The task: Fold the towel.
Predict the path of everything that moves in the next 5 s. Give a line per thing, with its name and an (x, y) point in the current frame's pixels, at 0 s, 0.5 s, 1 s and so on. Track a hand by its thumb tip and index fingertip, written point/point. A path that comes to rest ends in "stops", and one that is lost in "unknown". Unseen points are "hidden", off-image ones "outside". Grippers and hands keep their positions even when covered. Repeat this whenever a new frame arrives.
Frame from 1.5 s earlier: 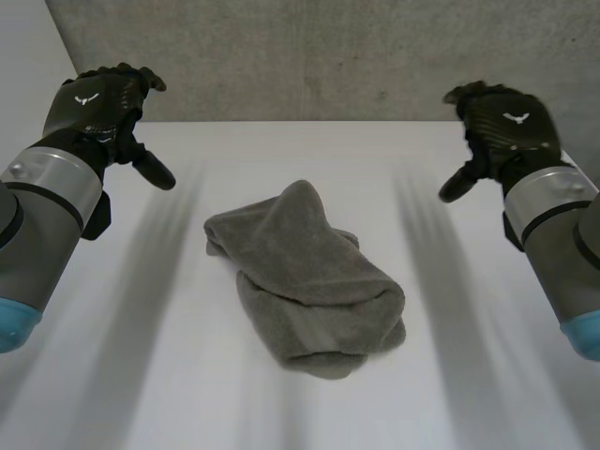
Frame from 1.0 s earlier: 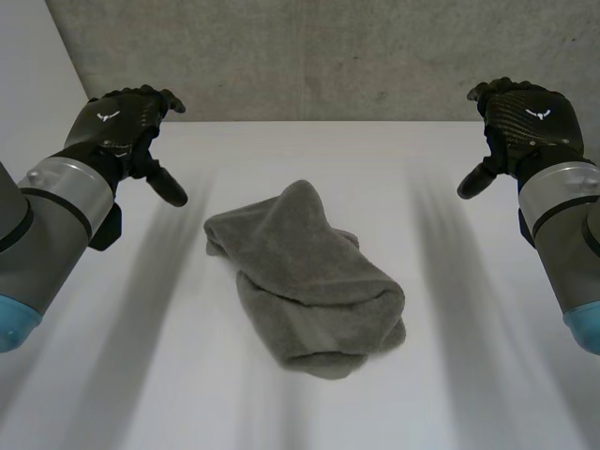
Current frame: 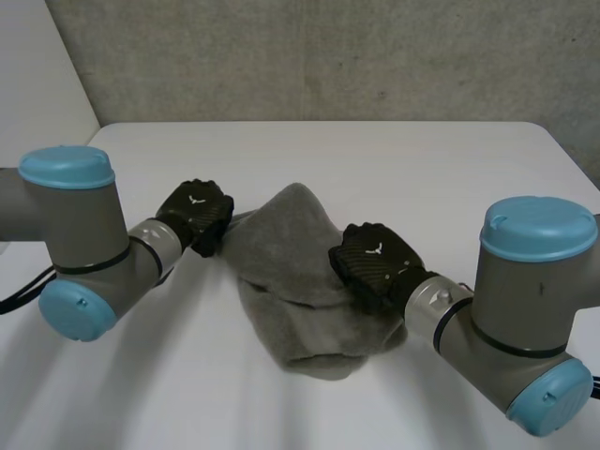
gray towel: (308, 280) (311, 282) (313, 284) (306, 247) (297, 201) (299, 220) (303, 255) (305, 276) (303, 276) stops
left hand: (214, 250)/(227, 225) (217, 247)/(231, 221) (221, 244)/(235, 217) (204, 215)/(217, 189) (183, 180)/(195, 155) (200, 198)/(217, 167) (227, 229)/(251, 190) (240, 248)/(268, 205) (234, 246)/(260, 205) (228, 245)/(252, 206) (225, 249)/(247, 213)
right hand: (357, 300)/(339, 276) (372, 293)/(354, 271) (386, 286)/(368, 265) (389, 249)/(369, 227) (390, 203)/(365, 179) (394, 217)/(364, 181) (398, 245)/(363, 194) (399, 262)/(364, 209) (395, 263)/(367, 224) (391, 264)/(370, 239) (387, 266)/(371, 249)

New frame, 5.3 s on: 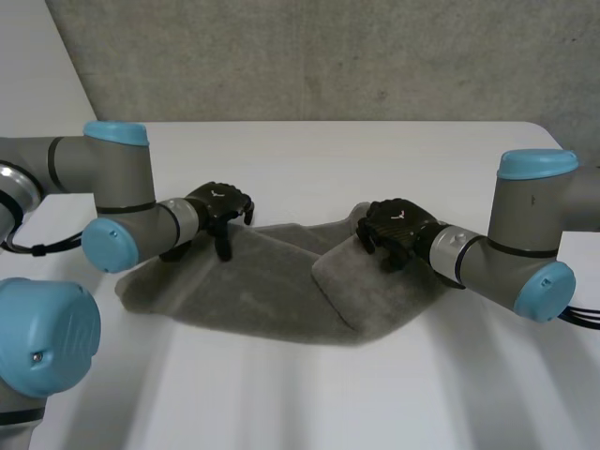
left hand: (226, 258)/(247, 222) (226, 233)/(235, 221) (213, 241)/(224, 227) (203, 262)/(216, 243) (198, 277)/(212, 253) (195, 274)/(210, 249) (190, 265)/(204, 238) (177, 258)/(189, 233) (173, 269)/(185, 243) (176, 278)/(189, 252) (176, 279)/(189, 253)
right hand: (385, 267)/(370, 250) (385, 267)/(370, 250) (414, 255)/(398, 236) (416, 248)/(391, 217) (404, 240)/(382, 218) (383, 236)/(363, 216) (361, 266)/(335, 238) (370, 258)/(349, 239) (411, 294)/(384, 280) (425, 284)/(376, 232) (388, 273)/(351, 234)

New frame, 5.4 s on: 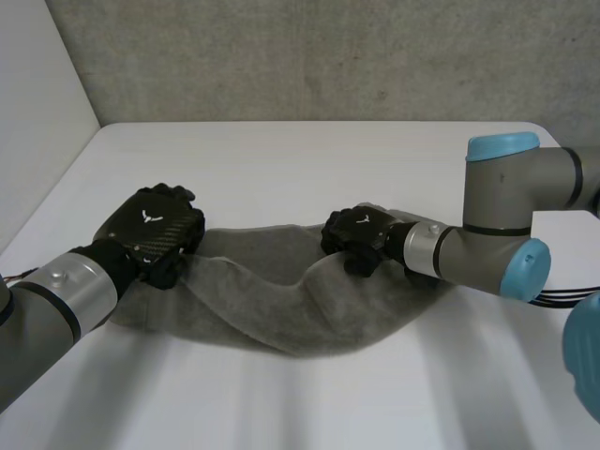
gray towel: (292, 279) (290, 278) (296, 257) (302, 236) (307, 215) (310, 221) (310, 221) (306, 225) (304, 229) (302, 232) (301, 235)
left hand: (176, 279)/(189, 253) (179, 262)/(191, 237) (173, 257)/(186, 233) (167, 252)/(181, 229) (161, 247)/(176, 225) (152, 247)/(165, 222) (149, 247)/(163, 222) (163, 269)/(184, 228) (158, 289)/(180, 249) (154, 309)/(177, 270) (149, 325)/(173, 290)
right hand: (350, 268)/(330, 252) (412, 272)/(388, 251) (423, 268)/(401, 247) (432, 265)/(414, 243) (442, 262)/(427, 239) (430, 272)/(417, 242) (402, 286)/(394, 252) (436, 255)/(426, 234) (437, 259)/(426, 238) (437, 262)/(426, 242) (438, 265)/(426, 245)

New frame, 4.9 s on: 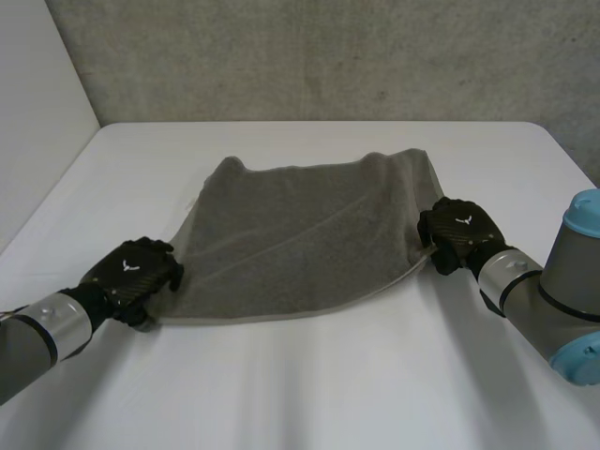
gray towel: (301, 235) (301, 233) (307, 218) (317, 231) (326, 243) (329, 251) (329, 245) stops
left hand: (150, 325)/(174, 287) (145, 324)/(166, 300) (138, 287)/(152, 263) (135, 259)/(151, 236) (133, 231)/(150, 210) (162, 227)/(178, 204) (178, 229)/(189, 206) (179, 232)/(193, 203) (176, 248)/(203, 191) (172, 259)/(202, 190) (165, 267)/(195, 197)
right hand: (438, 265)/(426, 245) (438, 265)/(426, 245) (457, 246)/(447, 229) (474, 235)/(460, 217) (491, 225)/(474, 205) (468, 221)/(451, 200) (456, 221)/(440, 196) (455, 228)/(437, 197) (483, 259)/(454, 199) (501, 269)/(472, 213) (512, 267)/(492, 236)

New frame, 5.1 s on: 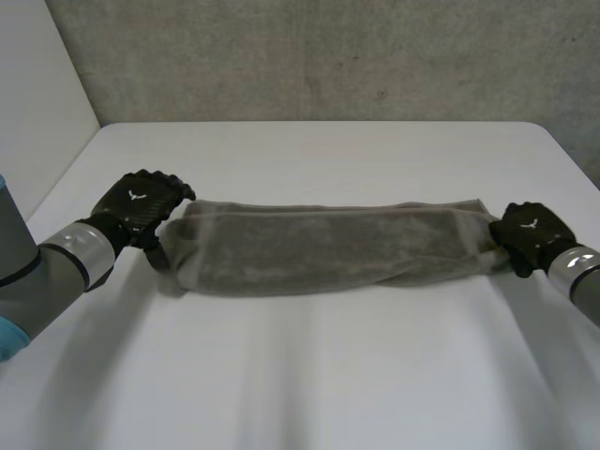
gray towel: (327, 247) (330, 252) (333, 258) (333, 258) (333, 258) (333, 258) (332, 258) (328, 257) (321, 256) stops
left hand: (164, 268)/(193, 198) (165, 264)/(195, 192) (166, 260)/(196, 186) (216, 203)/(239, 121) (273, 234)/(294, 177) (303, 254)/(322, 211) (307, 261)/(322, 227) (277, 263)/(284, 236) (243, 268)/(250, 239) (236, 265)/(244, 240) (244, 259)/(253, 233)
right hand: (515, 266)/(496, 240) (388, 278)/(367, 251) (262, 290)/(237, 262) (373, 231)/(333, 150) (417, 294)/(380, 217) (432, 320)/(398, 247) (431, 319)/(396, 247) (427, 319)/(391, 246) (419, 318)/(382, 246) (416, 313)/(382, 248) (416, 311)/(382, 247)

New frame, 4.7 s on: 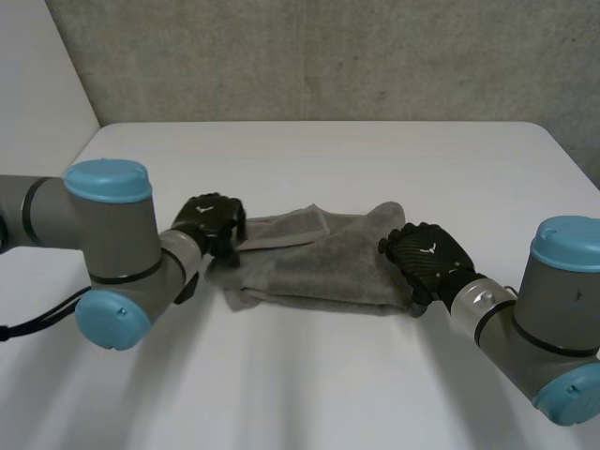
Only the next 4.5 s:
gray towel: (318, 260) (318, 260) (318, 260) (317, 257) (316, 257) (322, 258) (342, 264) (317, 271) (317, 276) (320, 279)
left hand: (233, 263)/(241, 240) (252, 255)/(261, 229) (265, 255)/(275, 227) (252, 249)/(261, 219) (217, 233)/(225, 199) (223, 239)/(230, 206) (213, 250)/(219, 215) (197, 236)/(203, 193) (231, 219)/(239, 145) (273, 294)/(283, 223)
right hand: (415, 311)/(382, 248) (416, 310)/(382, 247) (416, 309)/(382, 246) (416, 309)/(382, 246) (415, 311)/(382, 248) (421, 308)/(394, 264) (431, 292)/(407, 259) (303, 336)/(268, 310) (349, 304)/(305, 230) (352, 300)/(324, 227)

